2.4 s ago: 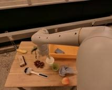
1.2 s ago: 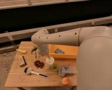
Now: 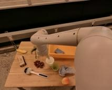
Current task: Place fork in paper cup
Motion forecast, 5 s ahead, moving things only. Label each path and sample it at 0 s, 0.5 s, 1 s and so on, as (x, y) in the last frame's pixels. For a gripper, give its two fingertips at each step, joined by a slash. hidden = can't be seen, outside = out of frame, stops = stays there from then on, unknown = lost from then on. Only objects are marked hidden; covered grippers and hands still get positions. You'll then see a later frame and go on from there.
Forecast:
metal fork: (36, 53) (36, 53) (36, 53) (36, 53) (36, 53) (36, 53) (36, 53) (36, 53) (36, 53) (36, 53) (35, 51)
robot's right gripper: (38, 59)/(49, 58) (30, 59)/(41, 57) (29, 59)/(38, 56) (29, 57)/(38, 54) (29, 56)/(37, 52) (28, 55)/(37, 52) (28, 55)/(36, 51) (30, 54)/(38, 50) (33, 53)/(37, 51) (34, 52)/(35, 52) (34, 51)/(34, 51)

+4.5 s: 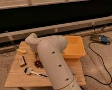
metal fork: (36, 53) (35, 51) (35, 50) (35, 49) (36, 49) (40, 50) (46, 54) (49, 59) (51, 65) (50, 66) (49, 66)
robot's right gripper: (34, 52)/(35, 52) (34, 51)/(34, 51) (33, 50)/(34, 49) (33, 48)/(34, 47) (34, 48)/(34, 47) (38, 48)/(39, 48) (44, 52)/(45, 51) (47, 56)/(48, 56) (49, 63)/(49, 62) (50, 65)/(50, 64) (47, 65)/(48, 64)

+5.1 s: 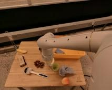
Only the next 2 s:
metal fork: (49, 66) (51, 66) (53, 66) (53, 66) (53, 72)
green toy vegetable: (47, 60) (49, 60) (50, 60) (48, 60) (45, 58)
white paper cup: (50, 62) (50, 62) (50, 62) (50, 62) (49, 65)
green cup: (55, 67) (55, 67) (55, 67) (56, 67) (57, 69)
robot's right gripper: (47, 65)/(48, 64) (50, 62)/(51, 62) (51, 63)/(53, 62) (48, 66)/(56, 60) (46, 67)/(56, 58)

